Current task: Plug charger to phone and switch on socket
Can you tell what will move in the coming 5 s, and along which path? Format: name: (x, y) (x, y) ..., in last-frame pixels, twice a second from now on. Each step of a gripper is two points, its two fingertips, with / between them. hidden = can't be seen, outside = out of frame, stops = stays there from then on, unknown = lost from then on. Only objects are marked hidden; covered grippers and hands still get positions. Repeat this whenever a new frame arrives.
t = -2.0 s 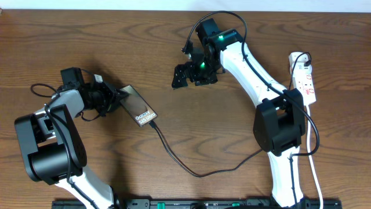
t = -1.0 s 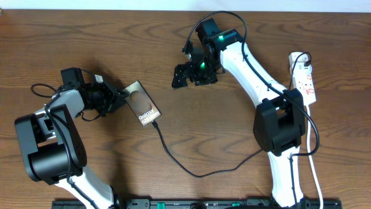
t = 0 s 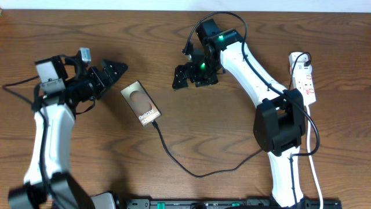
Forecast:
robot's right gripper: (175, 87)/(196, 85) (224, 34)/(252, 34) (345, 21)/outside (328, 49)/(345, 62) (321, 59)/(339, 66) (320, 60)/(339, 66) (298, 68)/(314, 74) (297, 68)/(313, 74) (296, 66)/(312, 74) (293, 65)/(309, 73) (294, 67)/(312, 76)

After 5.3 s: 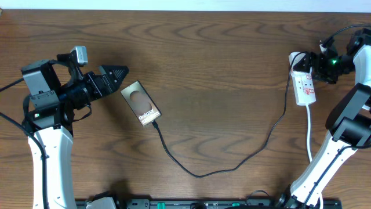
robot's right gripper: (294, 68)/(312, 77) (292, 67)/(309, 76) (292, 67)/(309, 76) (292, 67)/(308, 76) (291, 66)/(308, 76) (291, 66)/(307, 75) (291, 65)/(307, 75) (292, 67)/(308, 78) (295, 67)/(313, 79) (304, 64)/(323, 76) (319, 53)/(344, 66)

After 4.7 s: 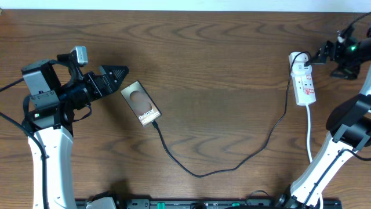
robot's left gripper: (111, 76)/(128, 69) (111, 76)/(128, 69) (111, 76)/(128, 69) (111, 76)/(128, 69) (111, 76)/(128, 69) (111, 76)/(128, 69) (111, 76)/(128, 69) (111, 76)/(128, 69) (109, 88)/(141, 84) (81, 100)/(115, 93) (86, 110)/(117, 105)
robot's right gripper: (312, 62)/(332, 74) (326, 46)/(356, 59) (302, 61)/(336, 71) (288, 85)/(320, 92) (284, 90)/(315, 99) stops

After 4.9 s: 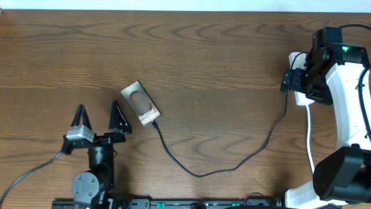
robot's left gripper: (84, 107)/(115, 102) (85, 116)/(115, 110) (90, 124)/(118, 116) stops
robot's right gripper: (284, 90)/(315, 99) (284, 90)/(315, 99) (284, 90)/(315, 99) (284, 90)/(315, 99) (284, 90)/(315, 99) (284, 90)/(315, 99) (285, 73)/(315, 82) (271, 64)/(300, 70) (275, 102)/(304, 107) (274, 116)/(304, 120) (275, 116)/(306, 120)

